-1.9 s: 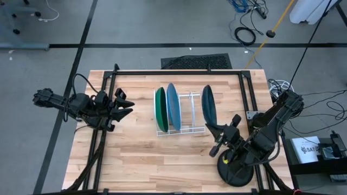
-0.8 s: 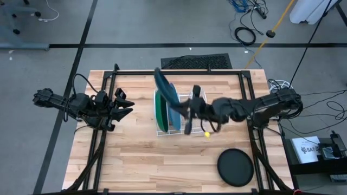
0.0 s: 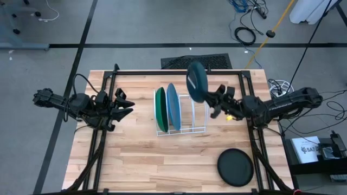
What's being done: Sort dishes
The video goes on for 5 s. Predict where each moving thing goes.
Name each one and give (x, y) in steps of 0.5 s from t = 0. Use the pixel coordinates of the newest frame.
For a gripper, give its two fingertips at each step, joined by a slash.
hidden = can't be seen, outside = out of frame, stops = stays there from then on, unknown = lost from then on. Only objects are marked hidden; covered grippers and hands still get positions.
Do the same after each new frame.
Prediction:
small dark blue plate: (197, 82) (190, 97) (187, 106) (186, 109) (185, 112) (186, 111) (186, 111) stops
robot's right gripper: (200, 91)/(200, 91) (192, 106)/(192, 106) (186, 113)/(186, 113) (186, 114)/(186, 114) (183, 115)/(184, 113) (184, 114)/(186, 111) (184, 111)/(186, 108) (183, 109)/(187, 105) (183, 106)/(187, 102) (178, 107)/(183, 103) (177, 108)/(182, 103)

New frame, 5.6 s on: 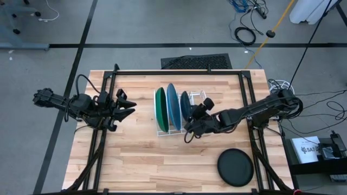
black plate: (235, 167) (235, 167) (235, 167) (235, 166) (234, 164) (230, 160) (209, 148) (200, 128) (195, 107) (190, 85) (197, 92)
robot's right gripper: (185, 112)/(189, 106) (190, 134)/(192, 127) (221, 168)/(223, 160) (225, 188)/(227, 181) (224, 182)/(227, 177) (222, 177)/(222, 176) (206, 172)/(206, 172) (206, 137)/(206, 137) (178, 130)/(178, 130) (190, 105)/(190, 105) (204, 110)/(204, 110)

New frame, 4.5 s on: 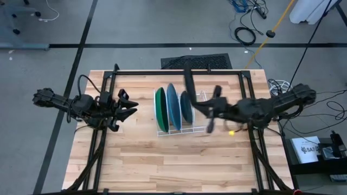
black plate: (190, 85) (197, 92) (203, 100) (201, 105) (199, 111) stops
robot's left gripper: (138, 104)/(136, 109) (139, 105)/(137, 111) (139, 105)/(138, 111) (140, 106)/(139, 111) (140, 106)/(139, 111) (142, 105)/(142, 110) (131, 105)/(131, 105) (130, 108)/(130, 108) (133, 111)/(133, 111) stops
robot's right gripper: (190, 105)/(190, 105) (204, 110)/(204, 110) (205, 110)/(205, 110) (202, 113)/(202, 112) (202, 111)/(203, 108) (204, 116)/(204, 112) (207, 123)/(207, 123) (210, 121)/(210, 121) (216, 121)/(216, 121) (214, 119)/(214, 119) (221, 116)/(221, 116)

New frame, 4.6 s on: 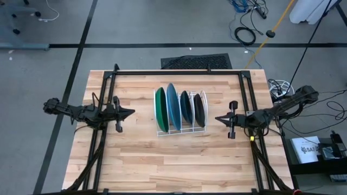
robot's left gripper: (135, 111)/(135, 111) (134, 112)/(134, 112) (134, 114)/(134, 114) (133, 109)/(133, 110) (133, 109)/(133, 110) (133, 121)/(132, 122) (135, 123)/(135, 124) (136, 116)/(136, 117) stops

